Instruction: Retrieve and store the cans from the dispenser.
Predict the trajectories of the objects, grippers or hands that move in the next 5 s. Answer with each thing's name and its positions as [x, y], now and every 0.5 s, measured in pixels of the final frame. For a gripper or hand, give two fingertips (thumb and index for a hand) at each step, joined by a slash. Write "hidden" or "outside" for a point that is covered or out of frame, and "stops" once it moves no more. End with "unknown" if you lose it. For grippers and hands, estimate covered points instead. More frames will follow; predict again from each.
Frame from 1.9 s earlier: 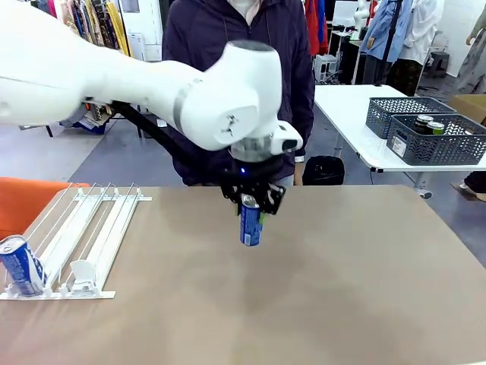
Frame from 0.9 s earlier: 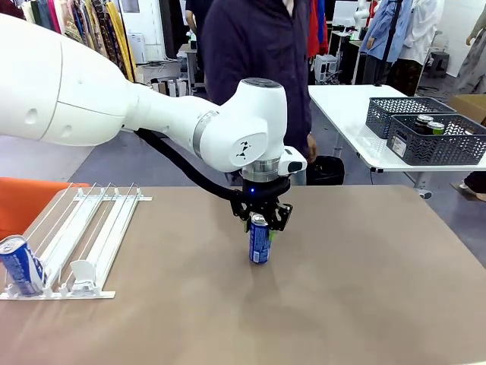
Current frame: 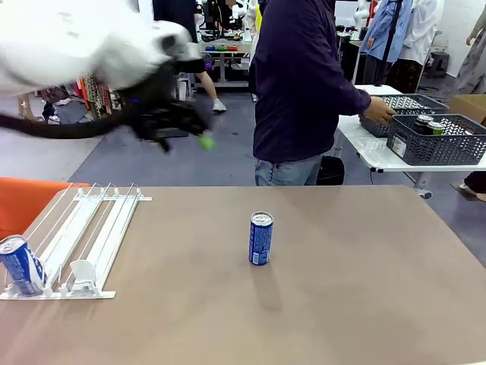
blue drink can: [260, 239] [260, 239] [260, 239] [260, 239] [260, 239] [260, 239] [260, 239] [260, 239] [260, 239] [260, 239] [288, 220]
gray perforated plastic basket: [402, 115] [433, 65] [395, 160] [395, 194] [394, 228] [394, 235] stops
human hand on the left: [396, 112]/[392, 119] [392, 70]/[411, 74] [334, 126]/[340, 141] [332, 148]/[333, 168] [331, 170]/[326, 195] [247, 188]/[241, 205] [200, 193]/[196, 205] [199, 195]/[194, 207] [201, 195]/[197, 207] [241, 170]/[245, 178] [296, 186]/[282, 206]
human hand on the right: outside [378, 62]/[389, 61] [368, 119]/[373, 120] [377, 144]/[387, 144] [385, 168]/[402, 169] [326, 180]/[334, 188] [287, 186]/[291, 196] [286, 189]/[289, 199] [291, 187]/[295, 198] [296, 186]/[301, 195] [309, 182]/[313, 190]
robot's left gripper: [238, 166]/[202, 167] [85, 155]/[64, 183] [7, 188]/[17, 225] [4, 179]/[12, 215] [5, 180]/[13, 216] [21, 187]/[17, 218] [28, 222]/outside [43, 245]/outside [52, 254]/[7, 258] [53, 264]/[8, 268] [49, 266]/[11, 269]

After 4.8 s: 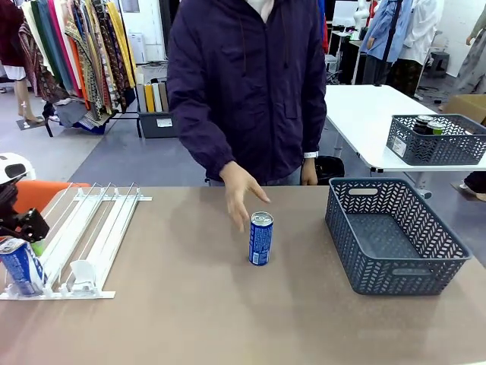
blue drink can: [260, 239] [330, 191] [374, 194] [385, 208] stops
blue drink can: [23, 267] [22, 267] [18, 261] hidden hidden hidden [190, 195] [226, 209] [248, 227] [246, 238] [248, 237]
human hand on the left: [270, 202]/[248, 223] [336, 163]/[333, 181] [388, 177]/[387, 193] [365, 171]/[362, 183] [293, 166]/[290, 176] [217, 184]/[213, 197] outside outside outside outside outside
human hand on the right: [303, 182]/[307, 191] [319, 180]/[321, 189] outside [328, 185]/[332, 195] [315, 185]/[318, 195] [292, 186]/[296, 197] [288, 188]/[292, 199] [289, 188]/[293, 199] [291, 187]/[295, 198] [294, 188]/[297, 198] [300, 187]/[304, 197]
robot's left gripper: [52, 264]/[7, 268] [44, 268]/[17, 270] [42, 267]/[14, 269] [10, 230]/outside outside outside [108, 186]/[81, 192] [263, 211]/[239, 208] [267, 254]/[248, 243] [266, 256]/[247, 246] [272, 249]/[243, 237]

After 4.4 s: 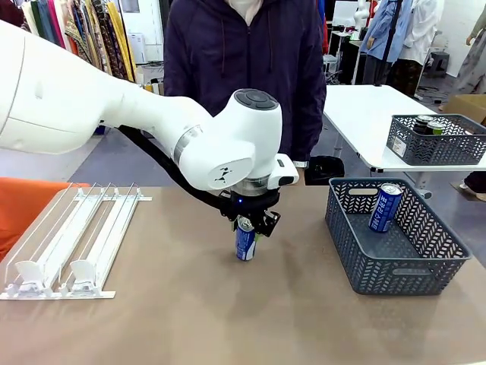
blue drink can: [245, 239] [247, 237] [249, 235] [251, 234] [295, 214] [359, 196] [358, 210] stops
human hand on the left: outside outside outside outside [304, 191]/[300, 208] [369, 174]/[371, 186] [334, 183]/[331, 193] [241, 177]/[239, 186] [196, 191]/[191, 204] [202, 191]/[197, 203] [213, 185]/[209, 196]
human hand on the right: [292, 188]/[296, 198] [298, 187]/[302, 198] [305, 187]/[308, 197] [311, 186]/[315, 196] [314, 185]/[318, 195] [314, 183]/[318, 193] [311, 185]/[315, 195] [300, 189]/[304, 199] [289, 191]/[292, 202] [290, 190]/[294, 200] [294, 182]/[298, 192]
robot's left gripper: [265, 257]/[246, 247] [272, 253]/[245, 241] [257, 222]/[220, 215] [229, 207]/[190, 210] [229, 207]/[190, 210] [223, 200]/[186, 209] [120, 165]/[97, 197] [65, 177]/[66, 220] [58, 171]/[60, 214] stops

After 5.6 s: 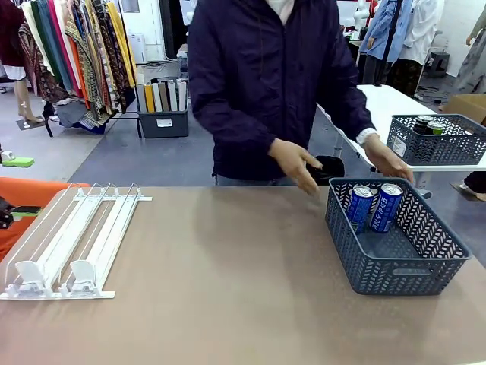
blue drink can: [386, 208] [374, 177] [365, 148] [373, 129] [381, 109] [405, 116] stops
blue drink can: [358, 210] [351, 179] [348, 150] [362, 129] [375, 107] [397, 113] stops
gray perforated plastic basket: [394, 235] [378, 195] [366, 159] [376, 137] [385, 115] [406, 117] stops
human hand on the left: [322, 166]/[318, 190] [317, 146]/[321, 167] [320, 128]/[329, 146] [353, 120]/[356, 133] [385, 112]/[383, 119] [394, 109]/[393, 119] [337, 154]/[333, 166] [242, 181]/[238, 193] [198, 194]/[193, 206] outside [200, 196]/[195, 208]
human hand on the right: [390, 169]/[411, 181] [366, 144]/[383, 151] [347, 124]/[360, 126] outside outside outside [329, 154]/[333, 160] [307, 176]/[311, 185] [293, 188]/[297, 199] [292, 194]/[296, 204] [294, 186]/[298, 196]

